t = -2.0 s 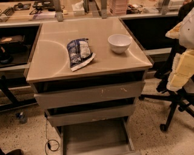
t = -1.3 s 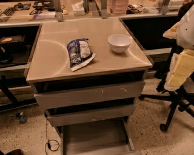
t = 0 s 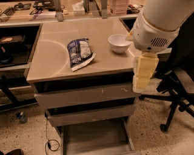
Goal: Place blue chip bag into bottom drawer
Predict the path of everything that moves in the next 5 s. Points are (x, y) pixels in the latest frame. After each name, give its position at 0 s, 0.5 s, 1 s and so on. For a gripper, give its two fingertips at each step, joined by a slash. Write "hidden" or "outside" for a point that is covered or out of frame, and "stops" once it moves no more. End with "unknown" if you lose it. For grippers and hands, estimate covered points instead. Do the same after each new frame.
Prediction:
robot gripper: (138, 91)/(126, 39) (125, 73)/(120, 31) (113, 59)/(111, 24) (109, 59)/(107, 25) (101, 60)/(99, 28) (91, 62)/(89, 33) (87, 63)/(85, 35) (85, 62)/(84, 36) (85, 62)/(83, 39) (85, 64)/(83, 42) (84, 64)/(83, 45)

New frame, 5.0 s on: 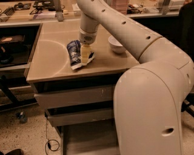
blue chip bag: (80, 54) (80, 54) (80, 54) (80, 54) (81, 54) (85, 64) (90, 73) (90, 75) (94, 81) (98, 93) (102, 106)
robot gripper: (84, 64)/(83, 45) (84, 63)/(83, 51) (83, 60)/(83, 57) (84, 60)/(83, 57) (85, 61)/(84, 58) (89, 70)/(88, 67) (94, 80)/(93, 76) (94, 82)/(93, 79) (97, 88)/(96, 84) (101, 101)/(100, 97) (105, 114)/(104, 110)

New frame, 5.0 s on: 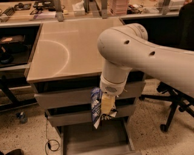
blue chip bag: (102, 106) (99, 120) (95, 134) (93, 136) (91, 138) (88, 140) (86, 141) (87, 141) (88, 142) (89, 140) (90, 140)
robot gripper: (105, 114)/(104, 110) (101, 128)/(100, 124) (97, 141)/(96, 138) (95, 143)/(94, 140) (92, 145)/(92, 142) (88, 147)/(87, 144) (87, 148)/(86, 146) (87, 148)/(86, 146) (88, 149)/(87, 146) (89, 146)/(88, 144) (90, 146)/(89, 144)

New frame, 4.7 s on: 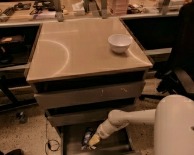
robot gripper: (90, 146)/(89, 143) (90, 147)/(89, 144) (90, 147)/(89, 145) (88, 148)/(87, 146) (87, 146)/(86, 144) (88, 146)/(87, 144) (89, 146)/(88, 143) (89, 145)/(88, 143) (88, 145)/(86, 142) (88, 145)/(86, 140) (88, 145)/(85, 139)

